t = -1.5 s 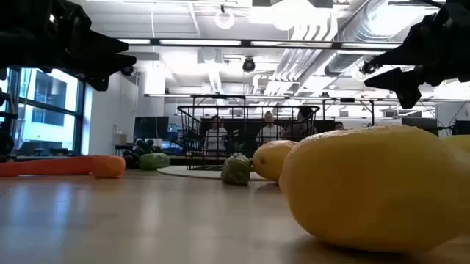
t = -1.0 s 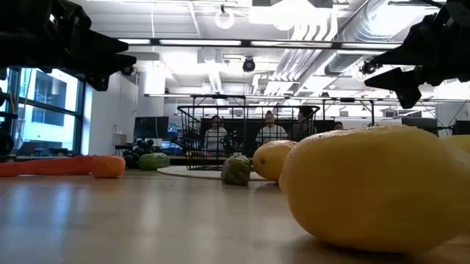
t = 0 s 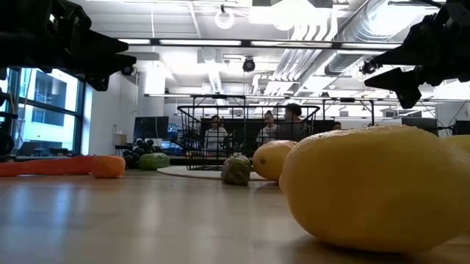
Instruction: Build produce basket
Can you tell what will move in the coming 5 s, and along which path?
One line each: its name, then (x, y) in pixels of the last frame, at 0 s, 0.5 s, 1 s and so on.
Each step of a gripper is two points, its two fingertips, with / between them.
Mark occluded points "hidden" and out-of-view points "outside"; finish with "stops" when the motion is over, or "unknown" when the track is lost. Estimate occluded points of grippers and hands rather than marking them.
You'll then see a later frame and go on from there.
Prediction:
robot's right gripper: (372, 64)/(365, 84) (372, 64)/(364, 84) (372, 64)/(365, 84) (373, 64)/(365, 84) (372, 64)/(364, 84) (371, 63)/(365, 86) (368, 76)/(377, 103) (384, 105)/(415, 120) (401, 136)/(442, 142) (425, 163)/outside (441, 166)/(466, 163)

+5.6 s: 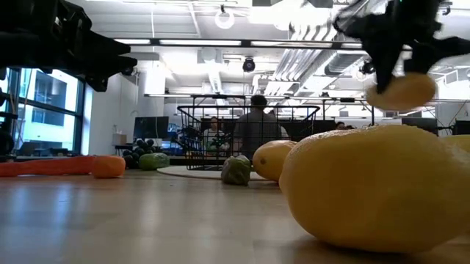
tan potato: (401, 92) (332, 56) (291, 60) (278, 95) (272, 122) (276, 134) (278, 136) (282, 137) (286, 137) (285, 132) (283, 122)
robot's right gripper: (377, 91)/(399, 96) (314, 50)/(329, 58) (278, 42)/(286, 50) (268, 92)/(274, 97) (266, 123)/(272, 126) (269, 136)/(276, 137) (271, 136)/(279, 136) (274, 138)/(285, 138) (278, 139)/(291, 140) (278, 137)/(292, 138) (273, 122)/(285, 124)

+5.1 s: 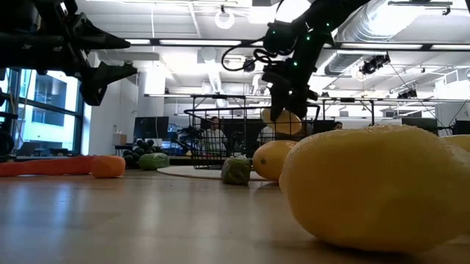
tan potato: (282, 120) (284, 121) (286, 127) (281, 150) (271, 154) stops
orange carrot: (51, 166) (51, 166) (51, 166) (51, 166) (51, 166) (51, 166) (51, 166) (52, 165) (54, 164) (87, 137) (119, 111)
robot's left gripper: (136, 69)/(130, 46) (136, 70)/(130, 46) (136, 70)/(130, 46) (136, 70)/(130, 46) (137, 59)/(132, 35) (106, 74)/(106, 56) (86, 117)/(88, 108) (69, 149)/(73, 149) (61, 169)/(63, 172) (58, 171)/(59, 172) (125, 114)/(126, 113)
robot's right gripper: (272, 121)/(284, 123) (279, 124)/(290, 126) (277, 123)/(287, 123) (282, 125)/(294, 127) (281, 121)/(294, 122) (265, 89)/(280, 94) (264, 82)/(279, 87) (267, 84)/(282, 88) stops

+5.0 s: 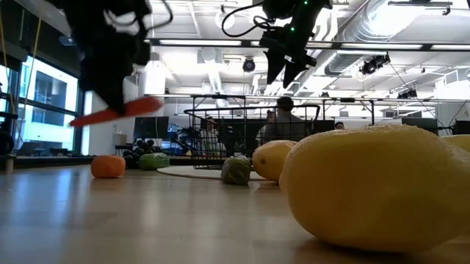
orange carrot: (119, 111) (175, 69) (216, 58) (227, 110) (228, 162) (226, 163) (222, 164) stops
green brussels sprout: (236, 170) (236, 170) (236, 170) (236, 170) (236, 170) (241, 171) (246, 172) stops
robot's left gripper: (125, 114)/(126, 113) (187, 62)/(187, 62) (220, 62)/(220, 62) (228, 105)/(228, 105) (226, 112)/(225, 113) (220, 116)/(221, 115) (221, 115)/(222, 115) (213, 93)/(215, 91) (184, 55)/(184, 51) (168, 58)/(167, 53) (167, 58)/(168, 53)
robot's right gripper: (269, 85)/(283, 88) (267, 71)/(283, 76) (271, 67)/(289, 70) (277, 70)/(295, 72) (293, 76)/(311, 77) (303, 77)/(322, 78) (303, 77)/(322, 78) (301, 75)/(321, 77) (296, 54)/(321, 62) (321, 6)/(359, 23) outside/(418, 13)

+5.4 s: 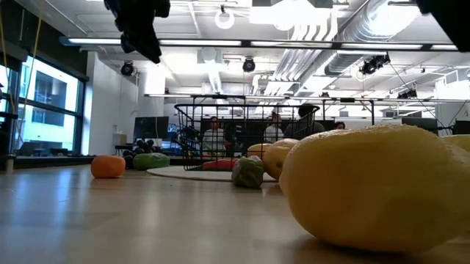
yellow pear-like fruit: (461, 169) hidden hidden (430, 138) (337, 98) (240, 72) (220, 79) (228, 91) (222, 113) (218, 125) (216, 135)
robot's left gripper: (158, 62)/(159, 56) (137, 66)/(137, 59) (135, 62)/(134, 55) (135, 62)/(134, 55) (135, 62)/(134, 55) (137, 62)/(137, 55) (137, 62)/(137, 55) (134, 62)/(139, 54) (125, 57)/(130, 48) (109, 42)/(111, 30) (97, 35)/(98, 20)
robot's right gripper: (431, 17)/(468, 49) (452, 130)/outside (467, 180)/outside (440, 167)/(450, 163) (311, 78)/(325, 84) (221, 61)/(231, 68) (212, 73)/(219, 79) (224, 87)/(229, 91) (220, 111)/(225, 114) (214, 122)/(219, 124) (212, 123)/(221, 126)

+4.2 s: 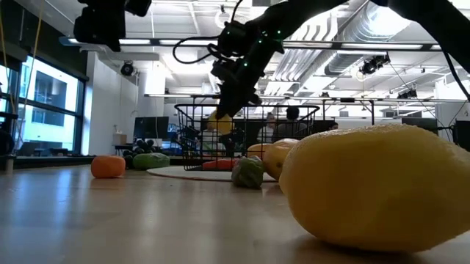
yellow pear-like fruit: (220, 122) (218, 127) (214, 141) (211, 157) stops
small orange tangerine: (108, 166) (108, 166) (108, 166) (108, 166) (108, 166) (108, 166) (108, 166) (108, 166) (110, 166) (119, 166) (161, 116)
robot's left gripper: (118, 50)/(122, 39) (104, 39)/(105, 25) (93, 33)/(94, 18) (91, 33)/(91, 18) (109, 60)/(99, 45) (116, 103)/(101, 98) (123, 128)/(111, 125) (122, 138)/(110, 136) (110, 174)/(96, 176) (114, 175)/(105, 177) (148, 141)/(142, 140)
robot's right gripper: (218, 118)/(222, 120) (214, 124)/(220, 127) (212, 123)/(221, 126) (217, 110)/(225, 114) (236, 77)/(244, 83) (254, 67)/(262, 72) (257, 69)/(265, 74) (257, 69)/(265, 74) (257, 69)/(265, 74) (261, 69)/(269, 74) (273, 53)/(281, 59)

